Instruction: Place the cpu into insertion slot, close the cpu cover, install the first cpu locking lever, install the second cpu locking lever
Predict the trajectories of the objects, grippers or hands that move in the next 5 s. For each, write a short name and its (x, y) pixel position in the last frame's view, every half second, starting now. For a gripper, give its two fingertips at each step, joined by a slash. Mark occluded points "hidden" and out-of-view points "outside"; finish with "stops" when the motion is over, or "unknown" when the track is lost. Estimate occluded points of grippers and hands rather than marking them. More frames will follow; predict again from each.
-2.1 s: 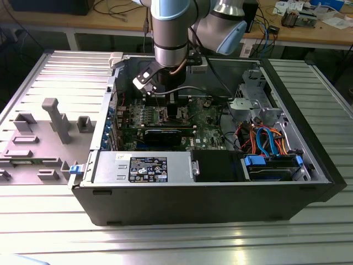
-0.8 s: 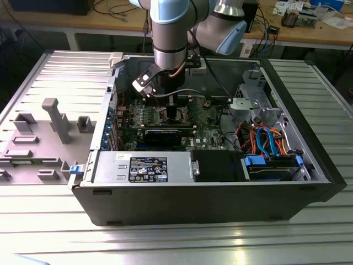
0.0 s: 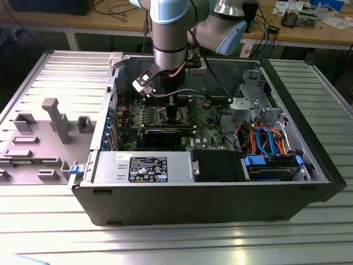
gripper: (172, 122)/(171, 111) (172, 122)/(171, 110) (172, 122)/(171, 110) (172, 120)/(171, 108) (172, 120)/(172, 108) (173, 119)/(172, 108) (173, 115)/(173, 104) (173, 114)/(173, 103) (173, 111)/(173, 106) (173, 108)/(173, 107) (173, 107)/(173, 107)

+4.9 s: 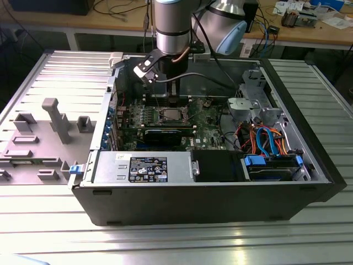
gripper: (173, 107)/(173, 107) (173, 106)/(173, 106) (173, 105)/(173, 105) (173, 104)/(173, 104) (173, 103)/(173, 103) (173, 103)/(173, 103) (174, 103)/(174, 103) (175, 101)/(175, 100) (175, 95)/(175, 95) (176, 92)/(176, 92) (177, 91)/(177, 90)

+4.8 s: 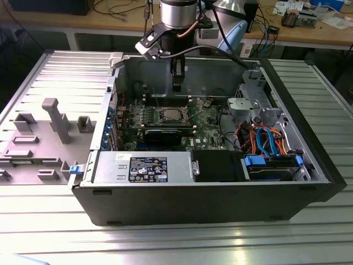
gripper: (177, 91)/(177, 91) (177, 91)/(177, 90) (177, 91)/(177, 90) (177, 90)/(177, 90) (178, 91)/(178, 90) (180, 91)/(180, 90) (182, 91)/(182, 91) (185, 91)/(185, 91) (188, 91)/(188, 91) (190, 91)/(190, 91) (192, 91)/(192, 91)

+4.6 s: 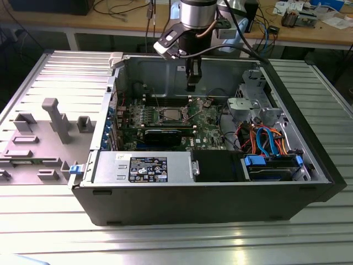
gripper: (191, 91)/(190, 91) (192, 91)/(192, 91) (195, 91)/(195, 91) (196, 91)/(196, 91) (198, 91)/(198, 91) (200, 91)/(200, 91) (202, 92)/(202, 91) (205, 92)/(205, 92) (207, 92)/(207, 92) (208, 92)/(208, 92) (210, 92)/(210, 92)

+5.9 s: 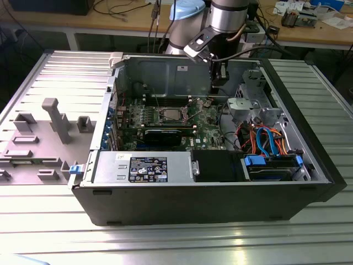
gripper: (213, 93)/(213, 93) (216, 93)/(216, 93) (217, 93)/(217, 93) (219, 94)/(219, 94) (221, 94)/(221, 94) (223, 94)/(223, 94) (225, 95)/(225, 94) (226, 95)/(226, 95) (228, 95)/(228, 95) stops

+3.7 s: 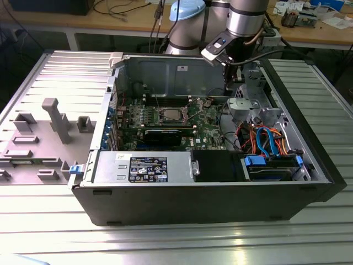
gripper: (227, 95)/(227, 95) (228, 95)/(228, 95) (230, 95)/(230, 95) (232, 95)/(232, 95) (234, 96)/(234, 96) (235, 96)/(235, 96) (236, 96)/(236, 96) (233, 96)/(232, 96) (226, 96)/(226, 96) (220, 97)/(220, 97) (217, 97)/(217, 97)

